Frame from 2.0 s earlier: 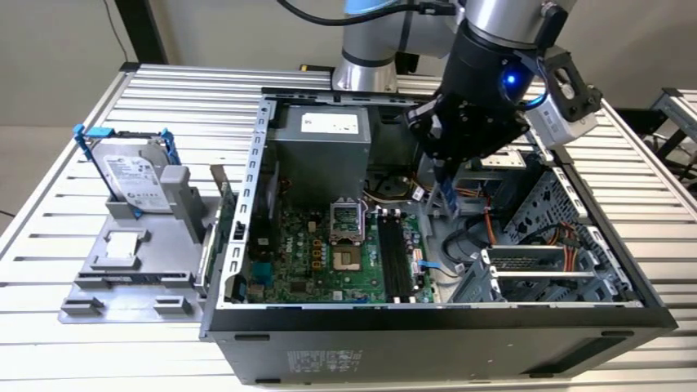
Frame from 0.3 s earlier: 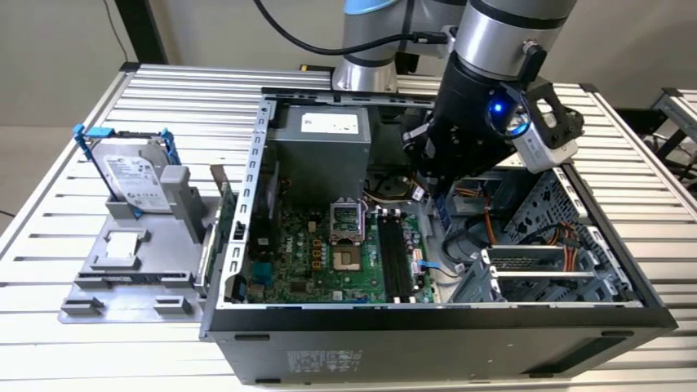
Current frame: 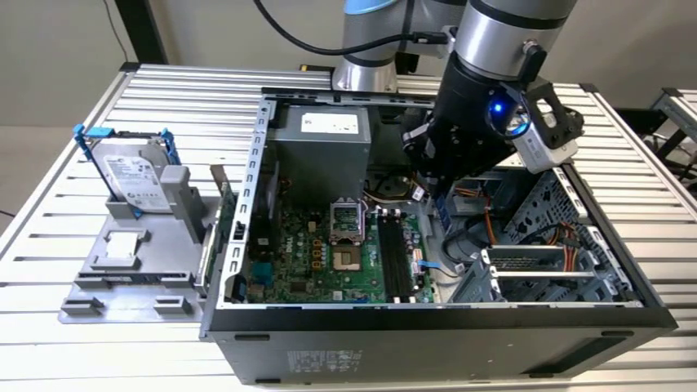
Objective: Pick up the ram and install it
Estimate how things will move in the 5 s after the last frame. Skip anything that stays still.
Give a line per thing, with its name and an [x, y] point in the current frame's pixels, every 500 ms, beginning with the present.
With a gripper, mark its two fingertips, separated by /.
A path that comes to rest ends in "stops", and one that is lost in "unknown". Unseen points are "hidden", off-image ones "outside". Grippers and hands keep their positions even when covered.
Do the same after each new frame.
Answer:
RAM stick: [441, 206] [441, 206] [440, 208] [439, 212] [437, 216] [434, 220] [428, 224] [420, 226] [417, 230] [414, 234] [413, 240]
gripper: [436, 194]/[436, 194] [436, 194]/[436, 194] [436, 195]/[436, 195] [435, 197]/[435, 197] [434, 200]/[434, 200] [432, 205]/[432, 205] [428, 209]/[428, 209] [419, 214]/[419, 214] [414, 218]/[414, 218] [413, 223]/[413, 223] [412, 227]/[412, 227]

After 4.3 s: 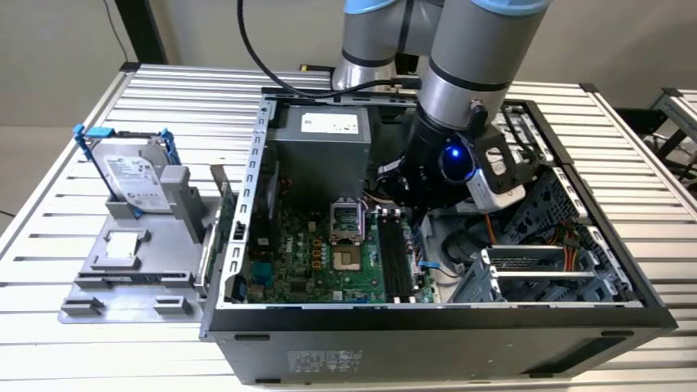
RAM stick: [415, 232] [413, 238] [412, 244] [410, 250] [410, 255] stops
gripper: [413, 221]/[413, 221] [412, 225]/[412, 225] [412, 231]/[412, 231] [411, 237]/[411, 237] [409, 242]/[409, 242] [408, 244]/[408, 244] [407, 244]/[407, 244] [413, 244]/[413, 244] [411, 245]/[411, 245] stops

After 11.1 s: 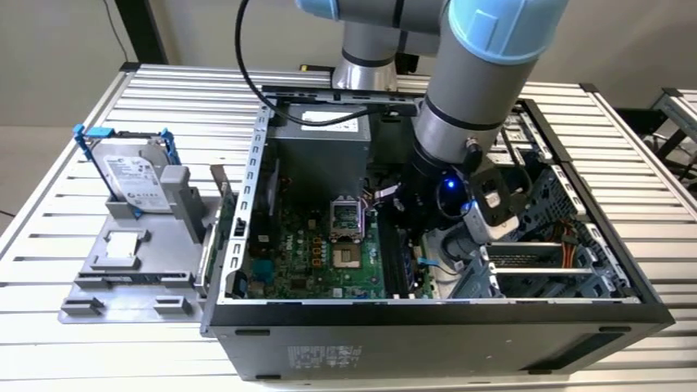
gripper: [442, 236]/[381, 234] [410, 239]/[410, 239] stops

